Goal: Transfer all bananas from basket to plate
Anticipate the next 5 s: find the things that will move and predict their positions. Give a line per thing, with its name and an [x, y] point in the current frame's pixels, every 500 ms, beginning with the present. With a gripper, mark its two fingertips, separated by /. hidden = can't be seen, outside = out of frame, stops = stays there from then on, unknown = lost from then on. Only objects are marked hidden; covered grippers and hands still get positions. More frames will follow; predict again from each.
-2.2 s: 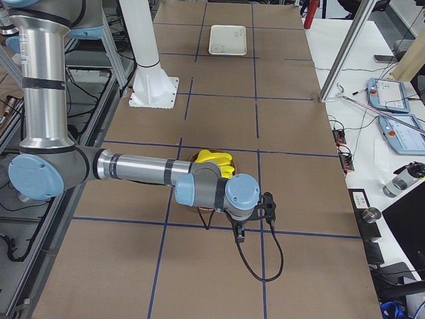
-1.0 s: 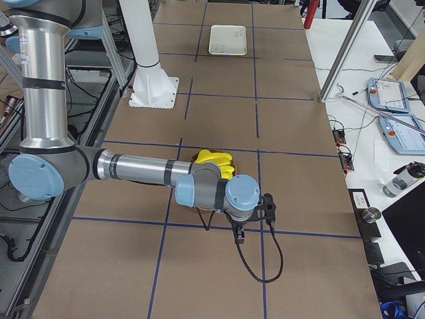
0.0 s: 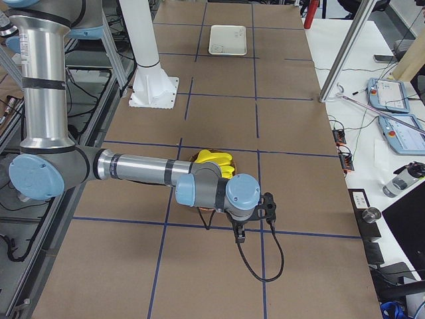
robot's right gripper: [236, 209]/[238, 234] [240, 203]/[243, 228] [245, 191]/[250, 214] [222, 175]/[226, 196] [213, 163]/[214, 183] [211, 160]/[212, 179] [208, 167]/[210, 186] [204, 174]/[207, 191] [202, 176]/[204, 189] [201, 178]/[203, 190] [200, 179]/[202, 190]

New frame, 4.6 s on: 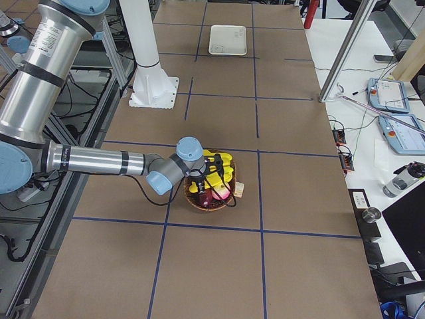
yellow banana: [211, 181] [212, 181] [213, 180] [219, 165] [231, 134] [244, 102] [249, 80] [243, 71] [237, 62] [234, 58] [231, 55]
robot's left gripper: outside outside outside outside outside outside [245, 1]/[246, 3] [250, 22]/[253, 21] [246, 39]/[253, 35] [237, 49]/[244, 43] [231, 55]/[239, 49]
robot's right gripper: [201, 179]/[203, 190] [200, 180]/[201, 188] [201, 177]/[202, 185] [205, 178]/[207, 186] [218, 153]/[220, 161] [242, 102]/[243, 110] [238, 75]/[239, 82] [231, 65]/[231, 72] [227, 61]/[227, 67] [222, 57]/[223, 63] [220, 53]/[220, 60]

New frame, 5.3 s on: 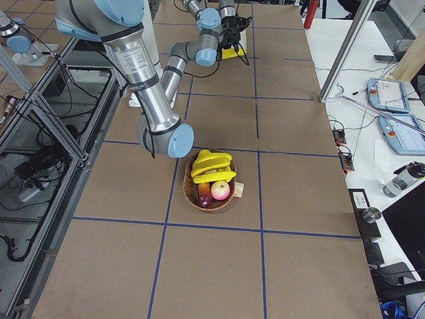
yellow banana: [230, 53] [230, 53] [230, 53] [230, 53] [235, 45] [242, 32] [236, 27] [232, 24] [231, 26] stops
robot's left gripper: [228, 58]/[235, 53] [227, 59]/[234, 53] [229, 58]/[232, 55] [230, 58]/[232, 55] [237, 56]/[240, 54] [243, 37]/[245, 37] [234, 27]/[235, 28] [230, 26]/[231, 28] [230, 26]/[231, 28] [231, 22]/[233, 27] [235, 21]/[236, 25]
robot's right gripper: [220, 52]/[220, 58] [219, 52]/[220, 58] [219, 51]/[220, 58] [219, 44]/[220, 61] [221, 41]/[221, 59] [224, 45]/[224, 63] [229, 51]/[228, 68] [230, 52]/[230, 69] [230, 52]/[230, 70] [233, 56]/[232, 74] [235, 81]/[234, 98]

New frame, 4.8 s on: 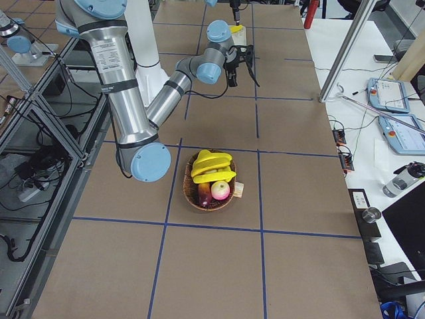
robot's right gripper: [236, 66]/[235, 83] [227, 99]/[228, 117] [215, 133]/[218, 153] [208, 152]/[210, 173] [203, 164]/[205, 185] [200, 169]/[202, 190] [202, 171]/[205, 190] [202, 173]/[204, 188] stops

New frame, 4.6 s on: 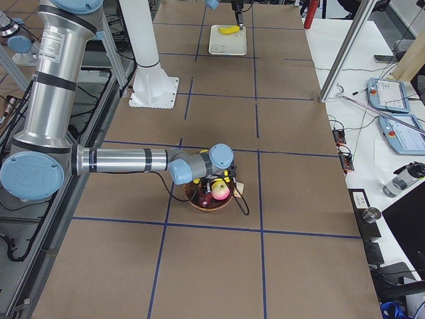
yellow banana: [214, 178] [214, 178] [216, 178] [229, 150] [242, 122] [255, 94] [245, 81] [234, 69] [227, 62] stops
robot's left gripper: [236, 27]/[238, 30] [236, 27]/[238, 30] [236, 27]/[238, 30] [236, 27]/[238, 30] [237, 28]/[240, 31] [242, 32]/[247, 33] [237, 43]/[242, 41] [229, 51]/[234, 48] [223, 59]/[227, 55] [222, 62]/[226, 58] [222, 65]/[225, 63]
robot's right gripper: [200, 174]/[202, 188] [200, 174]/[203, 187] [204, 178]/[206, 185] [205, 177]/[207, 185] [226, 151]/[228, 159] [241, 97]/[242, 104] [225, 75]/[225, 81] [214, 65]/[215, 70] [213, 63]/[214, 69] stops

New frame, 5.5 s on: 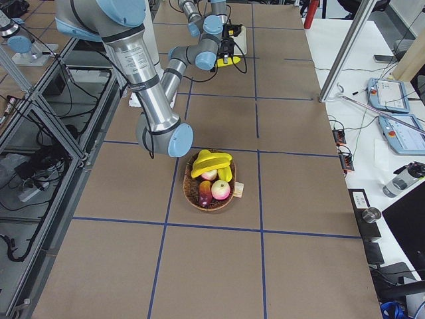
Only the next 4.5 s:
yellow banana: [225, 62] [231, 53] [236, 44] [233, 39] [231, 36] stops
robot's left gripper: [222, 66]/[224, 64] [226, 65]/[228, 64] [233, 48]/[234, 50] [227, 37]/[228, 40] [228, 34]/[229, 38] [231, 29]/[232, 36] [232, 30]/[233, 38] [232, 34]/[236, 40] [231, 38]/[235, 43] [231, 40]/[235, 45]
robot's right gripper: [211, 58]/[212, 70] [212, 52]/[213, 68] [219, 53]/[219, 70] [221, 58]/[221, 74] [222, 60]/[221, 76] [222, 62]/[222, 78] [217, 78]/[216, 94] [210, 107]/[210, 124] [210, 140]/[216, 156] [210, 157]/[217, 172]

